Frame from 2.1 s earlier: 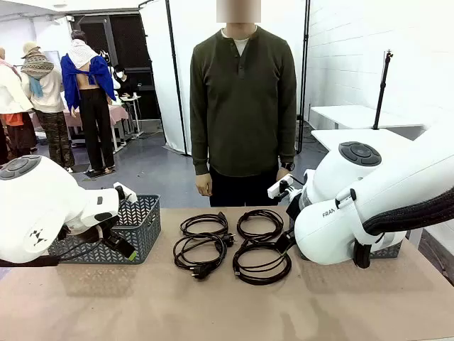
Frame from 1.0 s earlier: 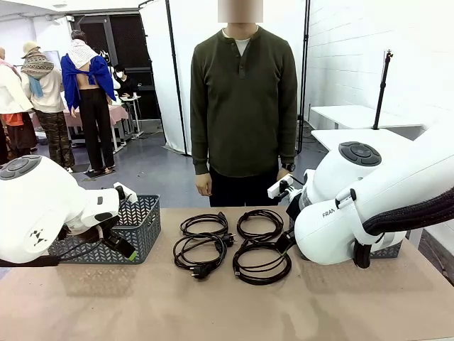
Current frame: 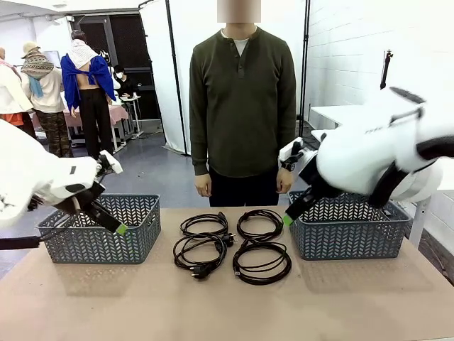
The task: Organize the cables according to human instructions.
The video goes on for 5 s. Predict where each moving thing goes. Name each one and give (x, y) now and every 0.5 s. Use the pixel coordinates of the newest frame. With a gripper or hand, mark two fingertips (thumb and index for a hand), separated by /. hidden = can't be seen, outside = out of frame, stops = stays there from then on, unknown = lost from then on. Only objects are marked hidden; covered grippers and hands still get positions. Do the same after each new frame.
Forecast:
hand on the left: (209, 196)/(205, 196) (211, 196)/(206, 196) (212, 195)/(208, 196) (213, 195)/(209, 195) (217, 192)/(213, 192) (220, 189)/(217, 189) (217, 190)/(214, 190) (210, 193)/(206, 193) (208, 194)/(204, 194) (207, 194)/(203, 195) (211, 195)/(206, 195)
hand on the right: (278, 191)/(282, 193) (283, 190)/(287, 192) (288, 189)/(293, 191) (298, 185)/(307, 187) (312, 181)/(324, 187) (313, 183)/(324, 190) (314, 183)/(328, 190) (317, 180)/(334, 189) (318, 182)/(335, 189) stops
robot's left gripper: (125, 232)/(107, 216) (108, 216)/(94, 199) (104, 211)/(90, 194) stops
robot's right gripper: (304, 208)/(285, 223) (314, 191)/(301, 203) (312, 185)/(302, 197) (315, 186)/(304, 197) (315, 186)/(304, 197) (315, 186)/(303, 197) (315, 186)/(304, 197) (313, 187)/(301, 199) (289, 197)/(270, 204) (280, 212)/(254, 216) (273, 220)/(247, 225)

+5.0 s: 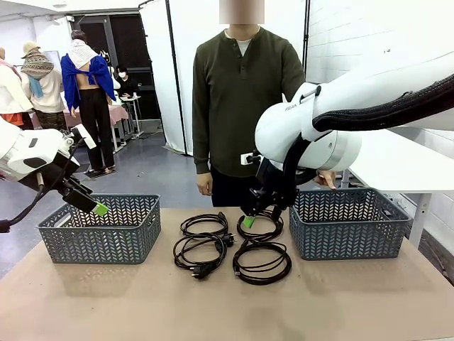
robot's right gripper: (273, 220)/(247, 225) (273, 217)/(247, 222) (267, 228)/(238, 229) (262, 237)/(231, 236) (261, 246)/(230, 245) (261, 249)/(230, 249) (261, 249)/(230, 249) (261, 254)/(230, 251) (260, 256)/(230, 254) (259, 256)/(229, 254) (262, 260)/(232, 258)

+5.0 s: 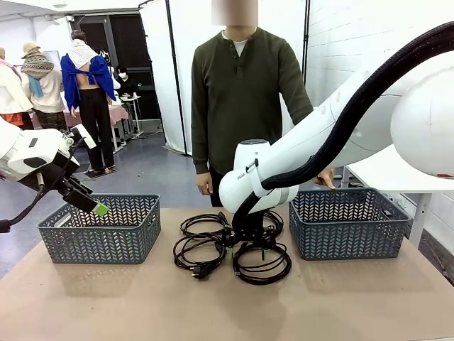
coiled black cable: (262, 263) (262, 263) (262, 263) (263, 263) (264, 263) (262, 258) (259, 251) (247, 232) (251, 215) stops
hand on the right: (319, 183)/(334, 189) (319, 183)/(334, 189) (319, 183)/(334, 189) (319, 183)/(334, 189) (319, 183)/(334, 189) (319, 183)/(334, 189) (319, 183)/(334, 189) (315, 184)/(329, 186) (288, 188)/(293, 188) (285, 189)/(290, 189) (282, 190)/(287, 190)
robot's right gripper: (262, 260)/(232, 258) (261, 261)/(231, 259) (262, 260)/(233, 260) (258, 262)/(231, 261) (244, 262)/(233, 262) (236, 261)/(233, 261) (233, 248)/(229, 248) (219, 239)/(215, 240) (237, 230)/(234, 232) (237, 230)/(234, 232) (240, 228)/(237, 230)

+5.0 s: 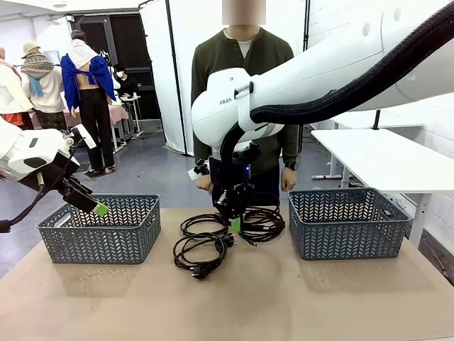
coiled black cable: (253, 214) (286, 200) (319, 185) (337, 185) (333, 185) (334, 184) (335, 183) (337, 183) (336, 184) (336, 196) (339, 231)
robot's right gripper: (240, 228)/(237, 230) (277, 210)/(276, 213) (320, 201)/(320, 203) (339, 203)/(339, 205) (336, 203)/(336, 205) (333, 201)/(334, 203) (341, 197)/(341, 199) (342, 198)/(342, 200) (341, 200)/(341, 202) (339, 199)/(340, 202) (336, 191)/(340, 202)

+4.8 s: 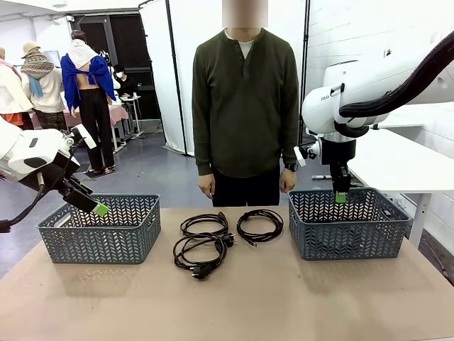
hand on the right: (281, 191)/(285, 193) (281, 191)/(285, 193) (281, 191)/(285, 193) (281, 191)/(285, 193) (281, 191)/(285, 193) (280, 191)/(284, 193) (280, 191)/(285, 193) (281, 191)/(285, 193) (281, 191)/(285, 193) (293, 189)/(299, 191) (304, 187)/(312, 189)
robot's right gripper: (337, 194)/(340, 202) (336, 188)/(342, 203) (335, 188)/(341, 203) (336, 188)/(342, 203) (336, 188)/(342, 203) (336, 188)/(342, 203) (337, 183)/(340, 197) (325, 175)/(320, 188) (303, 193)/(295, 210) (292, 206)/(285, 224) (293, 204)/(286, 222)

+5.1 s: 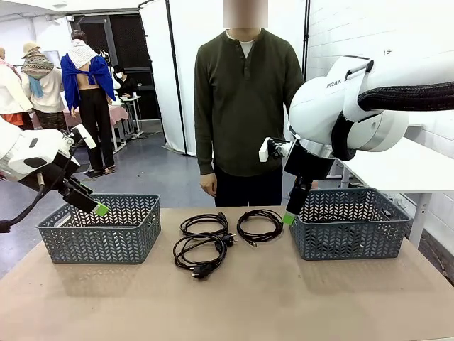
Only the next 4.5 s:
hand on the right: (306, 186)/(315, 189) (311, 186)/(322, 189) (315, 187)/(328, 189) (318, 187)/(333, 189) (318, 185)/(333, 189) stops
robot's right gripper: (293, 204)/(286, 222) (293, 204)/(286, 222) (293, 204)/(286, 222) (293, 204)/(286, 222) (290, 203)/(281, 220) (271, 192)/(251, 201) (263, 187)/(239, 192) (258, 189)/(234, 193) (258, 188)/(234, 191) (262, 201)/(235, 201)

